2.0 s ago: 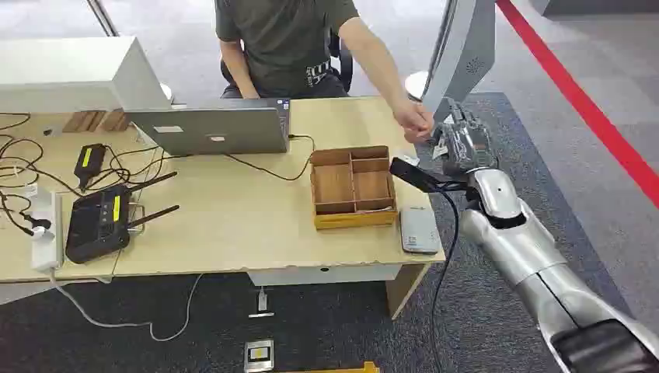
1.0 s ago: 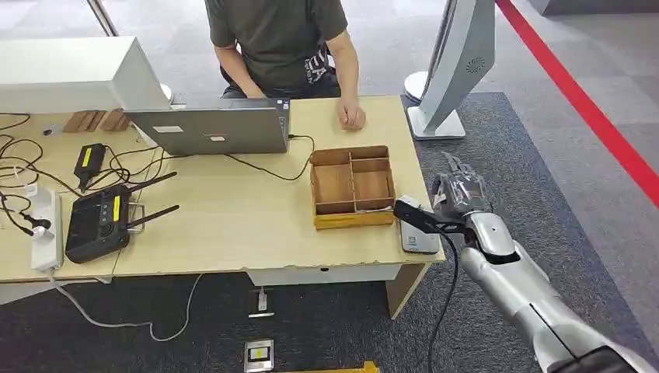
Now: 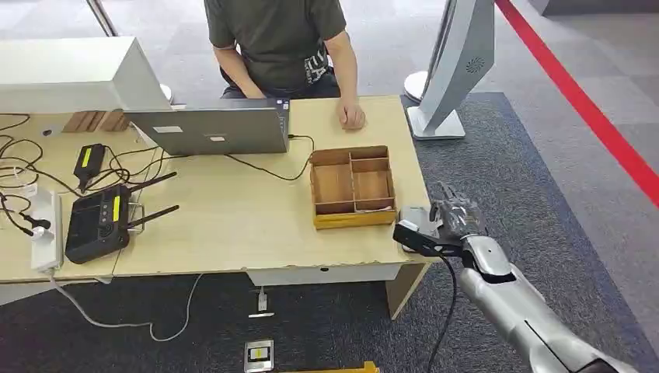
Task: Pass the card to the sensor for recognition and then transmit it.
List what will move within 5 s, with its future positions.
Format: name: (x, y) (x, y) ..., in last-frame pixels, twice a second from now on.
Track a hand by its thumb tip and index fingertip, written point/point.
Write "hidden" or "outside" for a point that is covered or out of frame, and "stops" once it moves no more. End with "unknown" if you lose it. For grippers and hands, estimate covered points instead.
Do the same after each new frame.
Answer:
white card: (437, 224) (437, 224) (426, 163) (417, 114) hidden (371, 122) (343, 104) (329, 111) hidden hidden hidden
robot hand: (435, 226)/(432, 215) (435, 226)/(432, 215) (422, 171)/(422, 158) (406, 127)/(408, 112) (378, 130)/(380, 115) (371, 132)/(371, 115) (375, 144)/(366, 99) (432, 186)/(432, 129) (440, 220)/(462, 150) (432, 223)/(458, 158) (404, 230)/(420, 169)
human hand on the right: (341, 120)/(347, 126) (341, 121)/(347, 128) (341, 119)/(346, 126) (342, 117)/(349, 125) (347, 117)/(366, 129) (354, 111)/(366, 119) (334, 100)/(342, 104) (322, 102)/(327, 108) (316, 114)/(325, 126) stops

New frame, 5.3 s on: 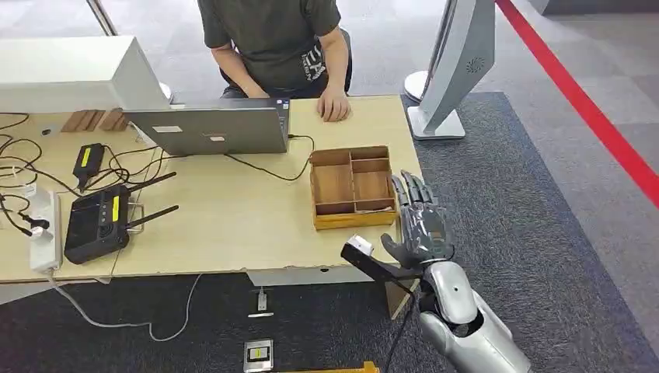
robot hand: (384, 236)/(393, 177) (378, 235)/(382, 177) (374, 235)/(373, 178) (374, 240)/(372, 186) (378, 244)/(373, 191) (379, 245)/(375, 193) (382, 244)/(378, 192) (381, 243)/(376, 192) (375, 242)/(368, 190) (372, 242)/(364, 190) (369, 244)/(361, 192)

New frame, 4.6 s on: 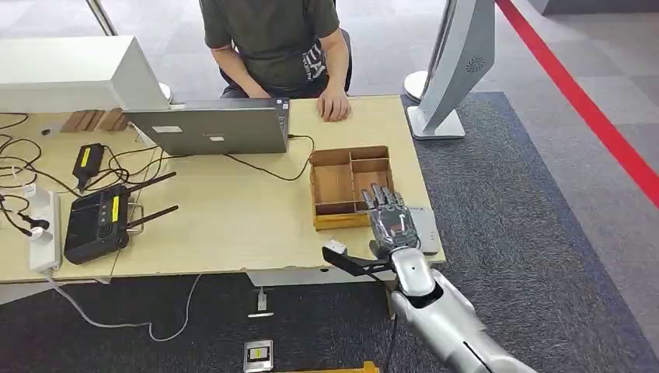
robot hand: (372, 242)/(364, 191) (369, 244)/(361, 193) (368, 244)/(358, 193) (368, 243)/(359, 195) (369, 239)/(361, 208) (362, 242)/(362, 207) (349, 244)/(362, 198) (350, 238)/(366, 191) (372, 238)/(374, 186) (378, 238)/(376, 186) (379, 239)/(377, 188)

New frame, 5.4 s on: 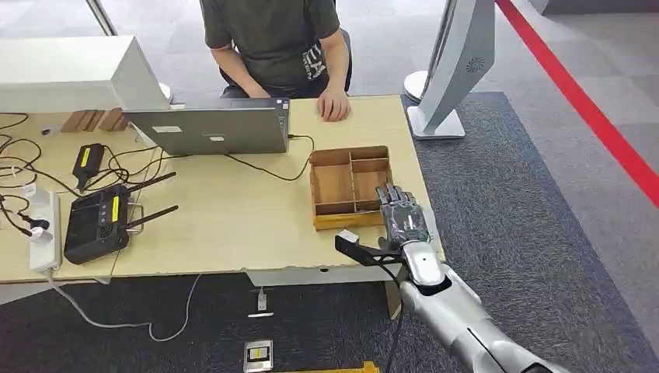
robot hand: (380, 239)/(378, 189) (381, 238)/(379, 187) (378, 237)/(376, 185) (372, 240)/(368, 189) (372, 238)/(368, 187) (374, 237)/(370, 186) (381, 235)/(376, 188) (386, 225)/(383, 201) (387, 222)/(384, 204) (386, 221)/(383, 204) (382, 222)/(378, 203)

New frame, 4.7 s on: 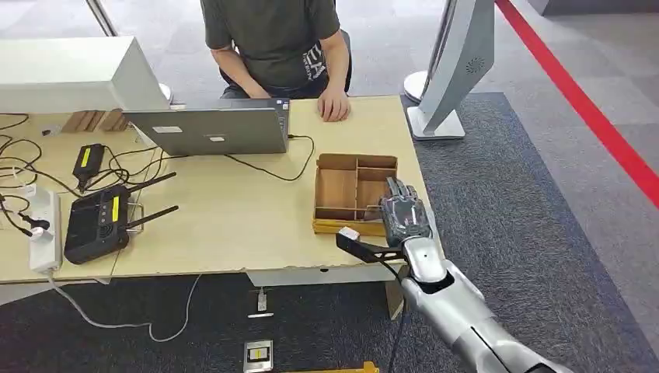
robot hand: (385, 221)/(382, 204) (380, 223)/(376, 203) (381, 226)/(377, 195) (381, 230)/(377, 188) (382, 233)/(378, 181) (381, 234)/(377, 181) (378, 234)/(374, 182) (375, 235)/(370, 183) (371, 235)/(366, 184) (372, 232)/(367, 194) (374, 227)/(369, 205)

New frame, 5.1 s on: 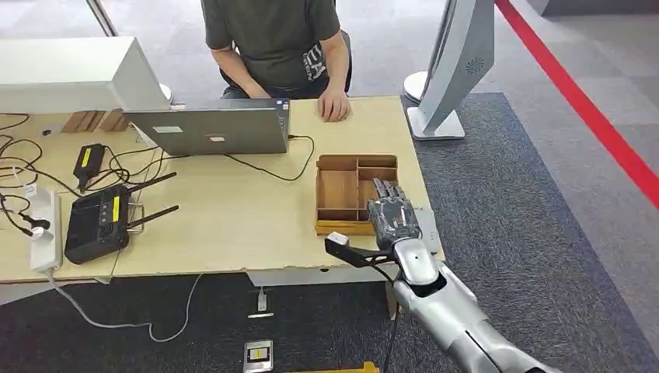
brown card: (378, 218) (379, 216) (376, 194) (374, 174) (371, 161) hidden hidden hidden (330, 97) (333, 114) (333, 116)
robot hand: (375, 227)/(370, 207) (376, 224)/(371, 207) (376, 204)/(371, 187) (374, 185)/(369, 168) (364, 170)/(358, 153) (354, 163)/(347, 145) (331, 147)/(323, 127) (319, 156)/(312, 126) (345, 166)/(350, 108) (432, 178)/(454, 122) (522, 212)/(555, 168)
human hand on the right: (319, 112)/(324, 121) (319, 112)/(324, 121) (319, 112)/(324, 121) (320, 111)/(325, 119) (323, 107)/(331, 115) (333, 110)/(346, 120) (337, 120)/(347, 131) (330, 109)/(338, 121) (327, 92)/(331, 101) (324, 107)/(330, 116) (320, 110)/(325, 121)
human hand on the left: (269, 97)/(267, 105) (269, 97)/(267, 105) (269, 97)/(267, 105) (269, 97)/(267, 105) (268, 97)/(266, 105) (266, 98)/(264, 106) (264, 99)/(261, 107) (264, 99)/(261, 107) (266, 97)/(263, 106) (267, 88)/(265, 97) (266, 71)/(267, 80)

